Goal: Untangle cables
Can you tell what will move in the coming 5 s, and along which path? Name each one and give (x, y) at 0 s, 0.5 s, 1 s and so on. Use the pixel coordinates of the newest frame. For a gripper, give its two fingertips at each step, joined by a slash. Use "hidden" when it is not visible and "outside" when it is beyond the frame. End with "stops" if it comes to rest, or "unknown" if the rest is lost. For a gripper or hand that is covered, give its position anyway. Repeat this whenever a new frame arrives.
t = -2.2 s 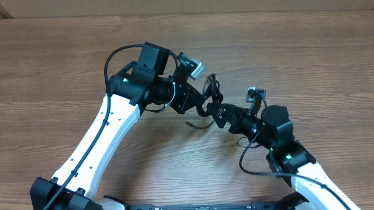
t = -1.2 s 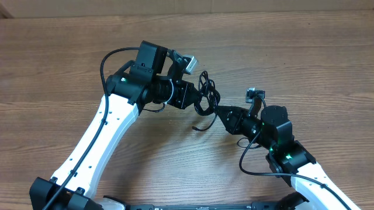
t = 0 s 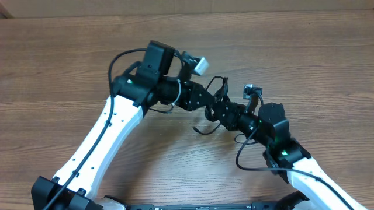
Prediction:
black cable bundle: (217, 103) (198, 94) (193, 95) (184, 98) (196, 100) (207, 103) (216, 106) (219, 107) (218, 101) (204, 104) (183, 116)
robot's left gripper: (211, 98)/(212, 98) (191, 83)/(191, 83) (186, 82)/(186, 82) (178, 87)/(178, 87) (184, 91)/(184, 91) (185, 92)/(185, 92) (213, 111)/(213, 111) (209, 116)/(209, 116) (223, 105)/(223, 105) (217, 107)/(217, 107) (228, 125)/(228, 125)
robot's right gripper: (213, 104)/(217, 104) (215, 118)/(225, 120) (195, 128)/(207, 128) (190, 130)/(204, 129) (199, 129)/(199, 129) (205, 129)/(205, 129) (211, 121)/(211, 121) (221, 113)/(221, 113) (218, 106)/(218, 106) (207, 111)/(207, 111) (201, 106)/(203, 106)

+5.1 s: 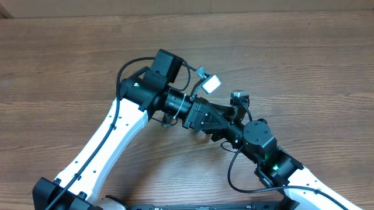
black cable bundle: (178, 118) (184, 130) (185, 130) (184, 130) (183, 131) (185, 135) (190, 140) (195, 146) (195, 145) (193, 140) (192, 134)
robot's left gripper: (226, 123)/(226, 123) (179, 107)/(187, 105) (170, 131)/(186, 123) (170, 135)/(184, 129) (181, 134)/(181, 134) (179, 125)/(180, 126) (182, 139)/(182, 139) (191, 141)/(191, 141) (188, 143)/(188, 143) (182, 139)/(182, 139) (182, 127)/(182, 127)
robot's right gripper: (199, 108)/(209, 105) (206, 122)/(231, 122) (212, 125)/(237, 129) (213, 128)/(238, 132) (211, 131)/(236, 134) (210, 129)/(234, 129) (211, 123)/(232, 123) (207, 127)/(228, 128) (244, 105)/(263, 117) (227, 112)/(237, 119) (220, 104)/(223, 118)

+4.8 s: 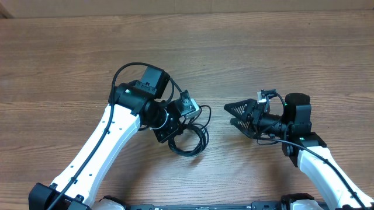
black cable bundle: (191, 135) (193, 132) (198, 130) (198, 124) (198, 122) (199, 122) (200, 116) (200, 110) (193, 109) (181, 110) (173, 112)
robot's left gripper: (181, 131)/(181, 131) (184, 128)/(184, 128) (188, 124)/(188, 125) (188, 121)/(189, 121) (181, 114)/(181, 114) (172, 105)/(183, 108) (164, 116)/(184, 114) (169, 119)/(189, 116) (187, 120)/(188, 120) (165, 110)/(166, 110) (152, 116)/(153, 116)
robot's right gripper: (225, 108)/(230, 120) (211, 98)/(214, 113) (203, 103)/(204, 111) (203, 105)/(203, 105) (203, 108)/(203, 108) (204, 113)/(204, 113) (209, 101)/(209, 101) (210, 97)/(210, 97) (209, 98)/(209, 98) (208, 119)/(214, 125) (198, 130)/(210, 118)

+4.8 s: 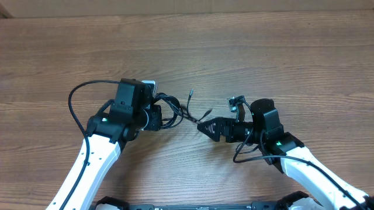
black cable bundle: (174, 111) (173, 114) (173, 117) (171, 117) (185, 117) (196, 119) (200, 126) (203, 123) (206, 119) (195, 115) (180, 113)
robot's left gripper: (155, 113)/(156, 113) (159, 117)/(160, 118) (164, 118)/(165, 118) (149, 111)/(150, 111) (164, 103)/(165, 103) (183, 110)/(184, 110) (187, 120)/(188, 121) (190, 123)/(191, 124) (203, 120)/(204, 121) (188, 117)/(189, 118) (175, 117)/(175, 117)
robot's right gripper: (199, 127)/(213, 127) (196, 136)/(204, 118) (187, 143)/(187, 141) (187, 138)/(187, 138) (184, 136)/(184, 136) (185, 129)/(185, 129) (186, 127)/(186, 127) (192, 118)/(192, 118) (197, 111)/(199, 111) (192, 113)/(201, 116) (188, 127)/(197, 122)

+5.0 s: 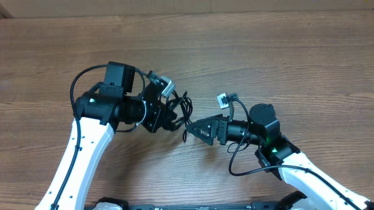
black cable bundle: (180, 113) (189, 124) (196, 120) (203, 110) (211, 102) (213, 101) (211, 104) (209, 106) (209, 101) (211, 102) (213, 105)
robot's left gripper: (175, 117)/(175, 117) (183, 127)/(183, 127) (190, 123)/(190, 123) (190, 117)/(192, 121) (176, 104)/(195, 98) (183, 102)/(203, 90) (180, 95)/(200, 93) (194, 101)/(195, 101) (196, 88)/(197, 88) (190, 92)/(191, 92) (159, 90)/(171, 92)
robot's right gripper: (188, 127)/(197, 122) (203, 123)/(211, 110) (203, 127)/(206, 114) (201, 118)/(201, 118) (212, 100)/(212, 100) (213, 103)/(213, 103) (210, 106)/(210, 106) (208, 111)/(208, 111) (213, 104)/(213, 104) (213, 103)/(213, 103) (218, 109)/(218, 109)

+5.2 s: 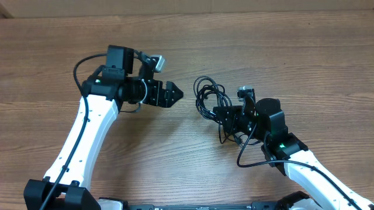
robot's left gripper: (163, 91)/(183, 95) (187, 107)/(198, 107) (197, 112)/(204, 110) (203, 103)/(206, 101) (184, 90)/(186, 89) (201, 100)/(203, 98) (211, 108)/(213, 107) (208, 111)/(214, 108) (206, 97)/(207, 97) (201, 108)/(204, 106) (199, 110)/(201, 110)
robot's right gripper: (216, 109)/(216, 109) (216, 109)/(216, 109) (215, 110)/(215, 110) (213, 111)/(213, 111) (213, 113)/(213, 113) (216, 113)/(216, 113) (216, 113)/(216, 113) (215, 114)/(215, 114) (215, 114)/(215, 114) (215, 115)/(215, 114) (211, 119)/(211, 119)

